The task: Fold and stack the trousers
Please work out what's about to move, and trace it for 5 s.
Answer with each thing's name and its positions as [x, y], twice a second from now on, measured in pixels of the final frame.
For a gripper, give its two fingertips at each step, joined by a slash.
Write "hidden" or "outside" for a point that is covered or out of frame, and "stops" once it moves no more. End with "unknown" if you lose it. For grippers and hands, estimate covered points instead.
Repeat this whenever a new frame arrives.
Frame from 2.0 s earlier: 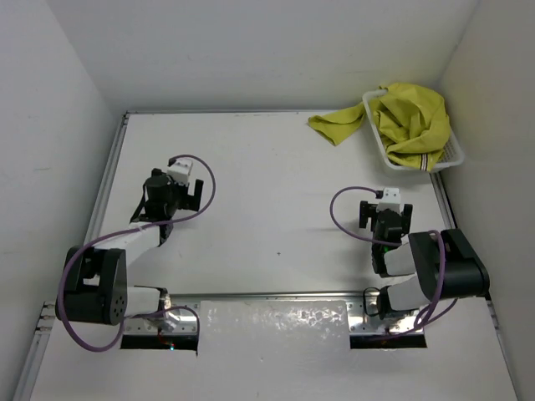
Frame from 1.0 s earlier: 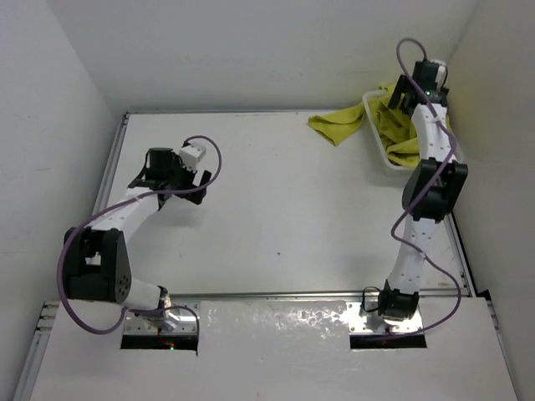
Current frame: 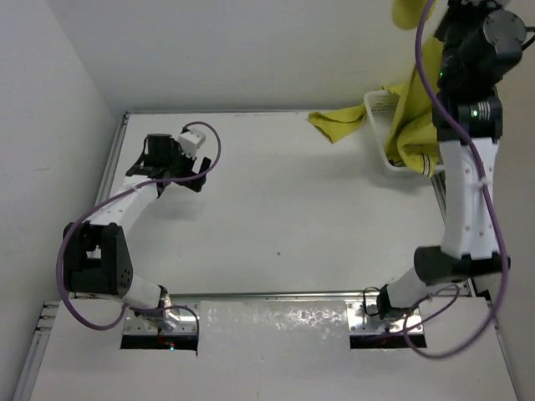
yellow-green trousers: [414, 102] [369, 113] [267, 206] [263, 209] [263, 209] [263, 209] [263, 209] [263, 209] [263, 209] [256, 218] [244, 238]
white plastic basket: [412, 134] [410, 150] [410, 145] [410, 145] [418, 141] stops
robot's left gripper: [180, 167]/[204, 179] [161, 144]/[188, 150] [145, 140]/[174, 143] [200, 171]/[219, 189] [191, 174]/[211, 191] [169, 164]/[193, 174] [150, 188]/[175, 196] [170, 136]/[194, 147] [188, 159]/[210, 170] [180, 160]/[203, 169] [189, 137]/[211, 145]
robot's right gripper: outside outside [288, 159]/[304, 152] [364, 160]/[385, 156] [384, 150]/[387, 149] [373, 110]/[401, 108] [320, 185]/[344, 176] [326, 231]/[347, 232] [305, 148]/[327, 151] [275, 186]/[275, 186] [249, 224]/[257, 200]

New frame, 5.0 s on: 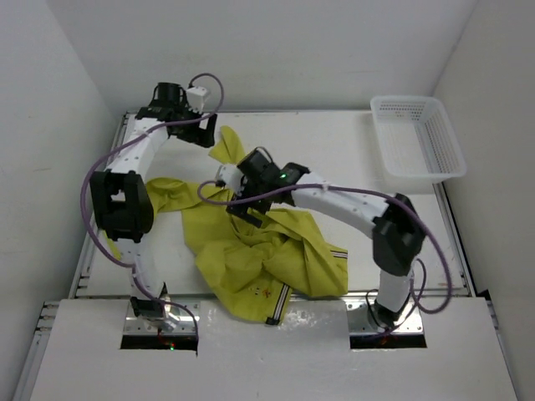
yellow-green trousers: [244, 239] [238, 242] [237, 242] [243, 181] [254, 159] [277, 195] [278, 201] [278, 203] [278, 202] [279, 203] [280, 208]
robot's left gripper: [192, 135]/[214, 144] [228, 158]/[248, 169] [233, 167]/[234, 168] [177, 86]/[177, 86] [110, 68]/[110, 68] [128, 254]/[137, 262] [91, 212]/[106, 216] [147, 223]/[165, 219] [119, 221]/[119, 221] [93, 216]/[95, 216] [105, 192]/[105, 192]
robot's right gripper: [249, 218]/[259, 193] [329, 226]/[353, 229] [330, 256]/[341, 259] [336, 165]/[336, 165] [377, 131]/[377, 131] [366, 233]/[366, 233] [379, 232]/[379, 232] [384, 232]/[384, 232] [395, 217]/[395, 217] [406, 220]/[406, 220] [408, 217]/[408, 217]

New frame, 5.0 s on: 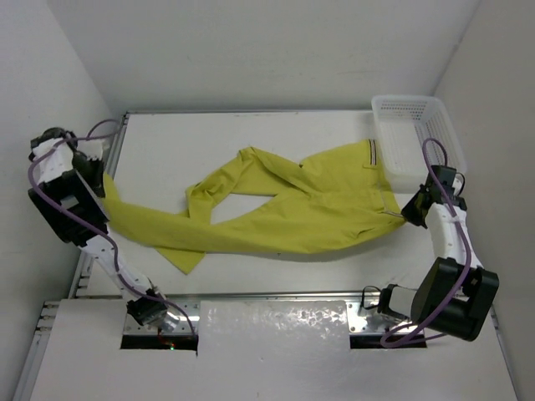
yellow-green trousers: [280, 208] [280, 211] [282, 213] [282, 213] [281, 215] [277, 207] [285, 219] [286, 230] [283, 239] stops
robot's left gripper: [104, 196]/[104, 196] [72, 210]/[91, 208] [105, 213]/[119, 211] [95, 208]/[117, 204] [118, 213]/[120, 213] [98, 229]/[98, 229] [77, 242]/[77, 242] [83, 268]/[85, 268] [53, 256]/[63, 256] [100, 241]/[113, 242] [105, 245]/[116, 246]
robot's right gripper: [408, 217]/[408, 217] [410, 214]/[410, 214] [418, 210]/[418, 210] [418, 210]/[418, 210] [417, 211]/[417, 211] [418, 209]/[418, 209] [433, 224]/[433, 224] [435, 236]/[435, 236] [444, 241]/[444, 241] [443, 235]/[443, 235] [441, 235]/[441, 235]

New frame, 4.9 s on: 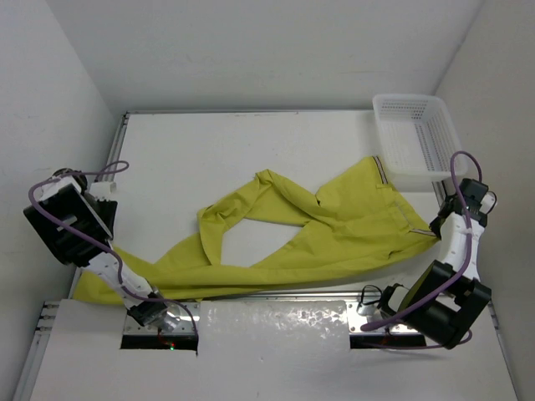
yellow-green trousers: [282, 240] [282, 240] [254, 215] [280, 221] [291, 224] [289, 235] [288, 239] [288, 239] [288, 239] [285, 230] [282, 225]
robot's left gripper: [99, 238]/[111, 238] [112, 251]/[112, 251] [74, 145]/[75, 145] [81, 221]/[81, 220] [85, 234]/[85, 234] [79, 282]/[89, 283] [83, 231]/[98, 238] [151, 217]/[163, 226] [167, 250]/[168, 250] [165, 248]/[165, 248] [163, 251]/[163, 251]
robot's right gripper: [441, 236]/[441, 236] [440, 235]/[440, 235] [449, 186]/[449, 186] [431, 243]/[431, 243] [447, 236]/[447, 236] [446, 247]/[456, 260] [426, 186]/[446, 197] [282, 157]/[307, 145] [262, 195]/[277, 186] [280, 160]/[280, 160] [314, 134]/[323, 140]

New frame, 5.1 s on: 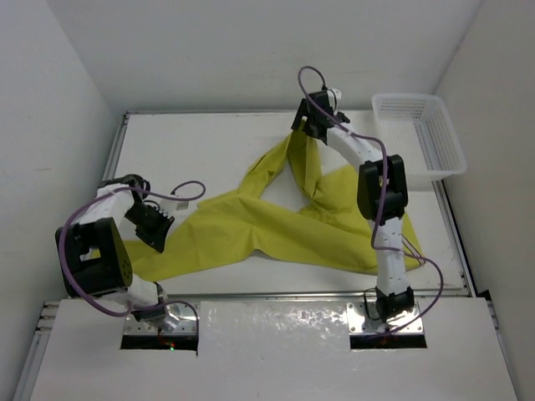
robot's left gripper: [162, 250]/[162, 250] [163, 250]/[163, 250] [163, 249]/[163, 249] [161, 243]/[162, 245] [134, 189]/[152, 196] [99, 234]/[109, 234] [90, 250]/[102, 250] [96, 250]/[107, 249] [103, 239]/[113, 240] [106, 171]/[120, 173] [136, 169]/[148, 170]
robot's right gripper: [302, 124]/[325, 133] [292, 147]/[292, 147] [262, 176]/[262, 176] [249, 130]/[250, 131] [234, 106]/[259, 104] [385, 203]/[408, 215] [395, 251]/[409, 270] [419, 267]/[419, 267] [439, 271]/[443, 280] [438, 201]/[454, 218] [292, 130]/[320, 122]

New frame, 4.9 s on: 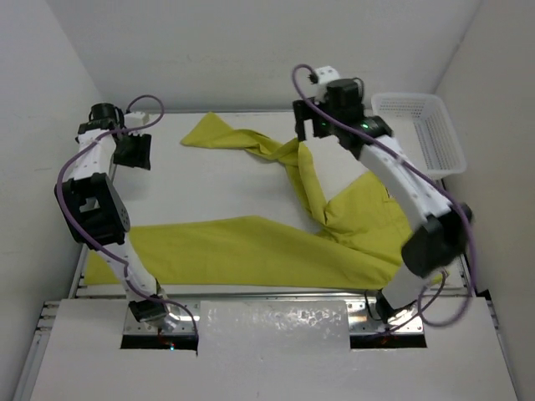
yellow-green trousers: [274, 231] [274, 231] [272, 239] [268, 241] [268, 241] [268, 239] [267, 236] [261, 227] [260, 231] [261, 251] [261, 252]
robot's left gripper: [136, 166]/[148, 168] [139, 181]/[151, 182] [147, 165]/[157, 166] [179, 153]/[194, 155] [181, 169]/[181, 169] [138, 180]/[138, 180] [106, 164]/[106, 164] [77, 143]/[77, 143] [87, 150]/[87, 150] [98, 226]/[98, 226] [97, 223]/[97, 223]
robot's right gripper: [299, 128]/[328, 119] [296, 165]/[300, 164] [264, 207]/[264, 207] [272, 215]/[272, 215] [259, 218]/[272, 193] [338, 158]/[361, 157] [348, 190]/[366, 191] [374, 182]/[374, 182] [387, 188]/[387, 188] [394, 244]/[407, 265] [415, 223]/[431, 245]

